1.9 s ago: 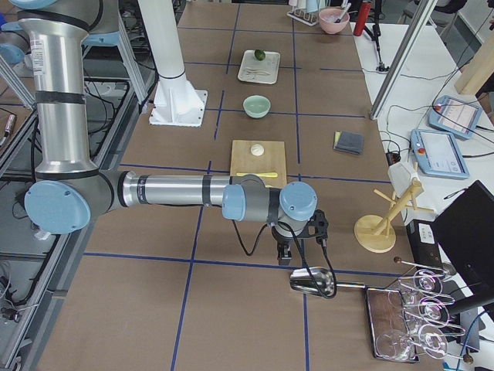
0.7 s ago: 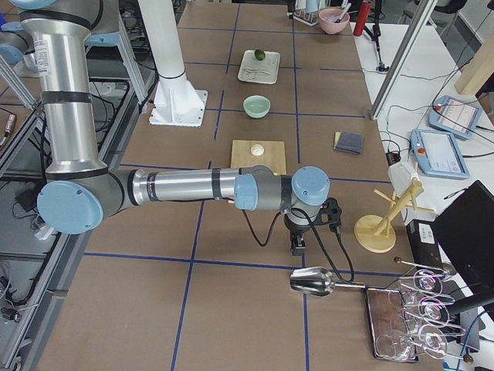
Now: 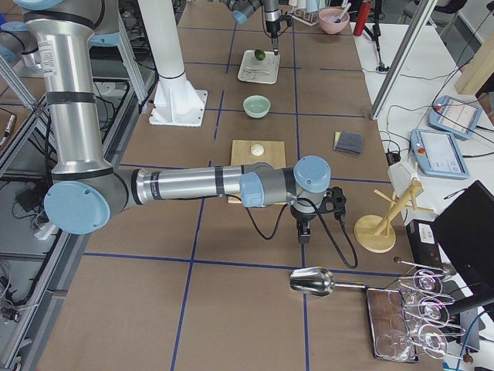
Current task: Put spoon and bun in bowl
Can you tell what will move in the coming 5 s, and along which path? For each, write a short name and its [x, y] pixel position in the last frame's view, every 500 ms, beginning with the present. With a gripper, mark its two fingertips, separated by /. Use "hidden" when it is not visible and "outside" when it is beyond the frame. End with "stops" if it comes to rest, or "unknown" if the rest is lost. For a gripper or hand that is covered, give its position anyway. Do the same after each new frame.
white spoon: [255, 72] [255, 72] [255, 72] [255, 72] [255, 72] [255, 72] [258, 68] [263, 65] [270, 74] [273, 80] [274, 86]
robot's left gripper: [274, 49]/[274, 56] [265, 62]/[265, 69] [261, 68]/[260, 74] [260, 71]/[260, 74] [259, 72]/[258, 75] [258, 73]/[258, 75] [260, 70]/[260, 71] [266, 67]/[266, 68] [272, 77]/[274, 78] [276, 84]/[278, 85] [277, 88]/[279, 88]
robot's right gripper: [298, 211]/[301, 237] [303, 194]/[303, 218] [300, 182]/[299, 206] [299, 180]/[299, 203] [299, 179]/[299, 202] [299, 178]/[299, 201] [300, 174]/[300, 196] [292, 153]/[290, 172] [279, 140]/[277, 157] [267, 137]/[265, 153] [260, 141]/[258, 156]

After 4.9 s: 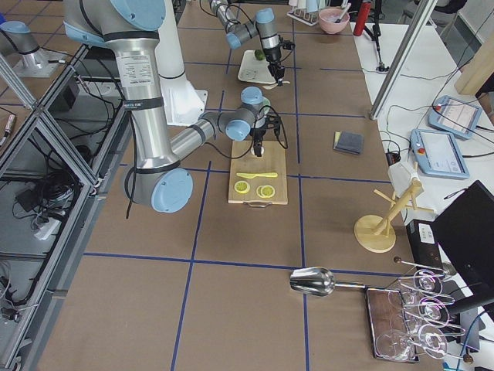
white spoon: [275, 85] [270, 92] [266, 99] [264, 102] stops
white round bun: [257, 149] [257, 149] [256, 149] [258, 142] [261, 129] [265, 116] [264, 102] [261, 102] [257, 108] stops
robot's left gripper: [277, 87]/[278, 87] [276, 93]/[278, 94] [269, 99]/[271, 99] [267, 100]/[269, 100] [264, 96]/[270, 98] [268, 76]/[274, 80] [277, 56]/[279, 62] [290, 36]/[290, 43] [300, 15]/[298, 23] outside/[300, 7] outside/[288, 1]
robot's right gripper: [260, 140]/[259, 155] [256, 141]/[255, 155] [254, 144]/[253, 151] [254, 144]/[253, 148] [257, 140]/[257, 141] [262, 119]/[262, 120] [262, 98]/[262, 99] [258, 95]/[258, 98] [257, 88]/[256, 101] [257, 86]/[256, 101] [274, 107]/[277, 122]

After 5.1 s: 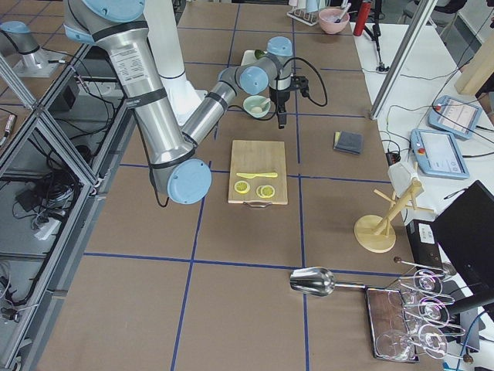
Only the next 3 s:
robot's right gripper: [277, 113]/[281, 128] [289, 161]/[295, 180] [286, 211]/[293, 236] [285, 230]/[290, 257] [287, 242]/[292, 270] stops

